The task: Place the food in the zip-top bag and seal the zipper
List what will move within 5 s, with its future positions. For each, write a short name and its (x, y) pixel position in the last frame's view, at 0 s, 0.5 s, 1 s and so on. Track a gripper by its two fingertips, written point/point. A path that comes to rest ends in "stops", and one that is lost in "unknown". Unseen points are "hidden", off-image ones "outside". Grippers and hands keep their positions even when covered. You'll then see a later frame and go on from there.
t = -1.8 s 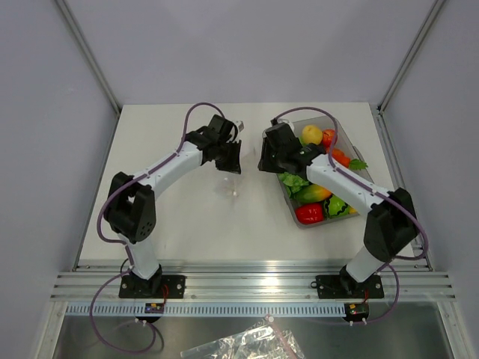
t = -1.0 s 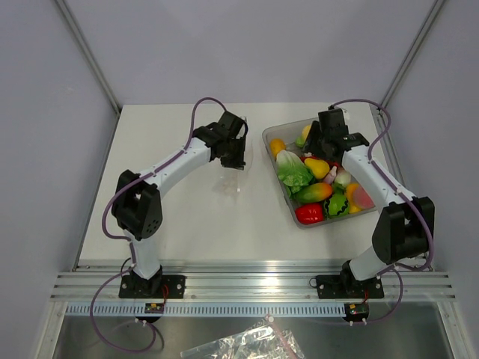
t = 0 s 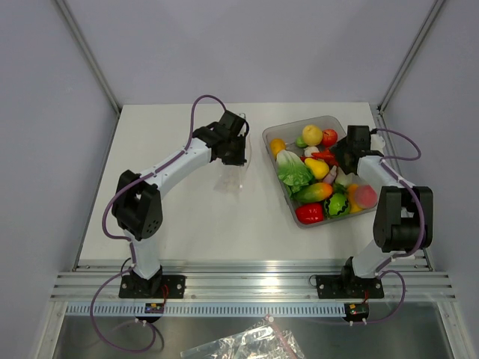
clear zip-top bag: (233, 169) (232, 169) (231, 171) (235, 174) (236, 176) (242, 176) (251, 174) (255, 173) (260, 173) stops
orange carrot with green leaves: (335, 157) (342, 143) (310, 131) (265, 134) (257, 139) (260, 151) (264, 157) (263, 164) (263, 165) stops
robot's left gripper: (243, 164)/(243, 164) (243, 164)/(243, 164) (241, 167)/(241, 167) (246, 168)/(246, 168) (246, 167)/(246, 167) (253, 161)/(253, 161) (261, 155)/(261, 155) (263, 156)/(263, 156) stops
robot's right gripper: (333, 151)/(342, 164) (340, 147)/(343, 151) (302, 137)/(307, 139) (262, 140)/(267, 141) (255, 145)/(260, 146) (257, 161)/(263, 162) (259, 163)/(271, 163) (266, 158)/(279, 159) (273, 158)/(284, 161) (266, 162)/(277, 163) (266, 160)/(278, 161)

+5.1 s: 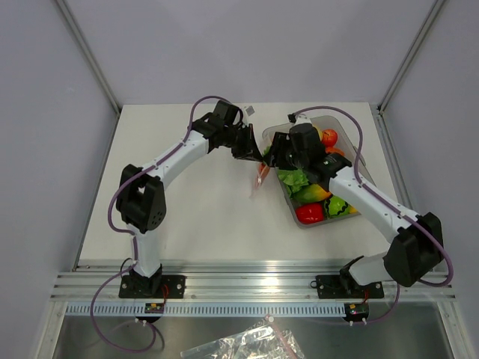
clear zip-top bag: (259, 174) (249, 176) (258, 177) (260, 176) (256, 177) (251, 180) (241, 177) (245, 175) stops
orange carrot with green leaves: (263, 169) (257, 166) (261, 172) (261, 172) (257, 174) (252, 180) (238, 181) (244, 181) stops
robot's left gripper: (262, 159)/(262, 159) (262, 158)/(262, 158) (259, 161)/(259, 161) (259, 162)/(259, 162) (255, 163)/(255, 163) (242, 164)/(242, 164) (238, 167)/(238, 167) (241, 170)/(241, 170) (243, 167)/(243, 167) stops
robot's right gripper: (265, 158)/(277, 160) (265, 171)/(276, 171) (262, 161)/(274, 162) (260, 152)/(272, 153) (269, 158)/(273, 158) (262, 165)/(263, 165) (253, 164)/(264, 165) (253, 155)/(268, 156) (273, 148)/(292, 150) (332, 165)/(343, 171) (332, 173)/(332, 173)

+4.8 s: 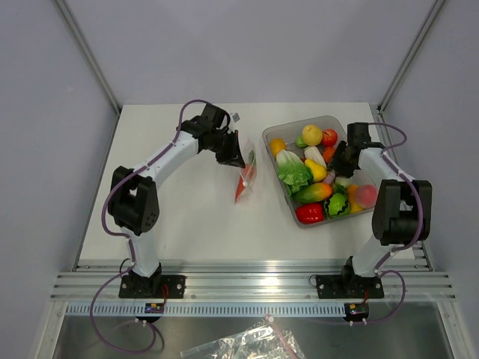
clear zip-top bag: (245, 172) (245, 172) (245, 172) (246, 172) (247, 169) (255, 175) (255, 176) (255, 177) (260, 178) (259, 174) (256, 176)
orange carrot with green leaves: (245, 178) (245, 178) (245, 178) (245, 178) (249, 173) (254, 180) (254, 180) (254, 180) (251, 187) (255, 180) (254, 183)
purple eggplant: (324, 183) (328, 176) (332, 173) (334, 172) (332, 167) (311, 147) (280, 148) (274, 155) (266, 177) (261, 177) (257, 180)
green and orange mango: (313, 193) (308, 198) (303, 195) stops
robot's left gripper: (245, 166)/(245, 166) (245, 166)/(245, 166) (245, 166)/(245, 166) (245, 166)/(245, 166) (244, 162)/(244, 162) (260, 167)/(260, 167) stops
robot's right gripper: (328, 170)/(336, 174) (342, 160)/(342, 160) (354, 153)/(354, 153) (355, 151)/(355, 151) (354, 147)/(354, 147) (332, 124)/(332, 124) (294, 122)/(294, 122) (286, 129)/(286, 129) (274, 151)/(274, 151) (265, 154)/(273, 155) (268, 152)/(268, 152)

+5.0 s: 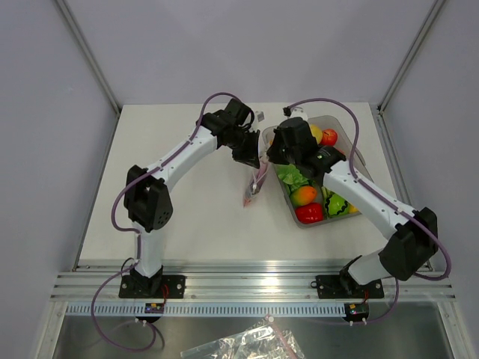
clear zip-top bag: (256, 176) (252, 174) (243, 174) stops
orange carrot with green leaves: (254, 183) (250, 182) (241, 180) stops
purple eggplant: (257, 180) (251, 179) (242, 177) stops
yellow lemon: (312, 135) (312, 135) (312, 135) hidden (312, 135) (311, 136) (305, 141) (303, 144) stops
robot's left gripper: (259, 167)/(259, 167) (250, 164)/(250, 164) (246, 164)/(246, 164) (245, 163)/(245, 163) (246, 164)/(246, 164) (246, 165)/(246, 165) stops
robot's right gripper: (268, 153)/(268, 153) (264, 161)/(264, 161) (263, 159)/(265, 159) (302, 148)/(319, 154) (321, 147)/(337, 156) (331, 132)/(343, 145) (328, 132)/(334, 141) (334, 132)/(338, 138) (328, 137)/(338, 147) (329, 148)/(347, 162) (329, 154)/(343, 164)

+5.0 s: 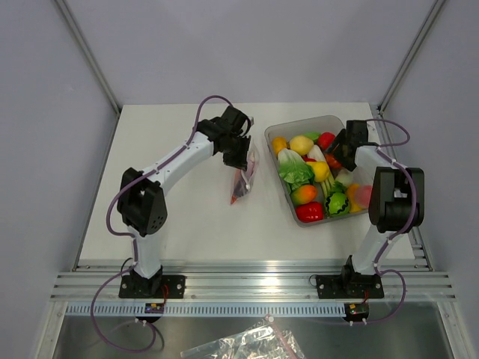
clear zip-top bag: (245, 174) (249, 171) (252, 169) (246, 171) (247, 173) (252, 176) (258, 179) (263, 176) (265, 177) (263, 178) (257, 179)
orange carrot with green leaves: (240, 182) (244, 178) (248, 175) (240, 175) (239, 177) (245, 181) (250, 184) (256, 185) (258, 187) (257, 186) (250, 183)
purple eggplant: (244, 178) (248, 175) (251, 172) (245, 175) (246, 178) (254, 181) (260, 183) (263, 183) (265, 185) (263, 184) (258, 183)
small orange pumpkin: (336, 159) (316, 152) (293, 148) (275, 154) (266, 158) (266, 157) (270, 158) (287, 159) (288, 155) (275, 158) (273, 167)
robot's left gripper: (246, 169)/(246, 169) (259, 160)/(259, 160) (259, 162)/(259, 162) (255, 166)/(255, 166) (254, 159)/(254, 159) (255, 159)/(255, 159) (258, 162)/(258, 162) (266, 162)/(266, 162) (268, 172)/(268, 172) (263, 169)/(263, 169) (262, 165)/(262, 165)
robot's right gripper: (329, 154)/(343, 164) (337, 144)/(352, 156) (286, 148)/(302, 154) (261, 151)/(277, 157) (259, 158)/(276, 163) (259, 157)/(276, 161) (263, 159)/(282, 161) (281, 159)/(301, 161) (280, 153)/(300, 157) (263, 157)/(280, 163) (264, 168)/(282, 172)

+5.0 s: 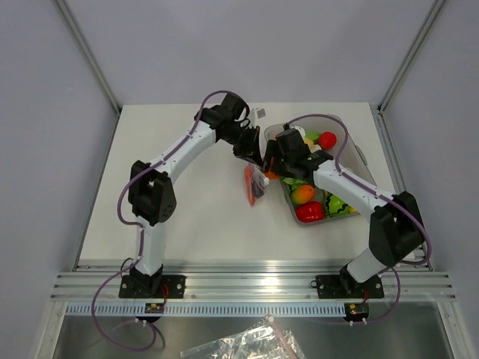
clear zip-top bag: (257, 179) (262, 180) (266, 182) (265, 183) (263, 182) (259, 180) (263, 183) (265, 187) (268, 189) (270, 191) (271, 191)
orange carrot with green leaves: (249, 183) (257, 186) (262, 192) (262, 193) (259, 191) (252, 188) (257, 188) (259, 190) (259, 194) (260, 198) (260, 199)
purple eggplant: (257, 183) (264, 185) (268, 189) (266, 189) (264, 188) (261, 186) (264, 188) (267, 190) (267, 193) stops
small orange pumpkin: (273, 168) (281, 167) (288, 167) (279, 161) (275, 161) (279, 171) (285, 176) (289, 179) (291, 178) (294, 178) (299, 177)
robot's left gripper: (262, 164)/(262, 164) (266, 164)/(266, 164) (263, 171)/(263, 171) (264, 171)/(264, 171) (262, 171)/(262, 171) (269, 162)/(269, 162) (279, 169)/(279, 169) (280, 171)/(280, 171) (279, 176)/(279, 176) (282, 181)/(282, 181) (282, 181)/(282, 181)
robot's right gripper: (263, 168)/(281, 171) (270, 164)/(289, 167) (279, 164)/(299, 167) (272, 160)/(292, 162) (265, 163)/(284, 165) (269, 172)/(289, 171) (277, 177)/(297, 174) (277, 178)/(297, 177) (276, 178)/(299, 178) (285, 167)/(301, 169) (297, 170)/(314, 178)

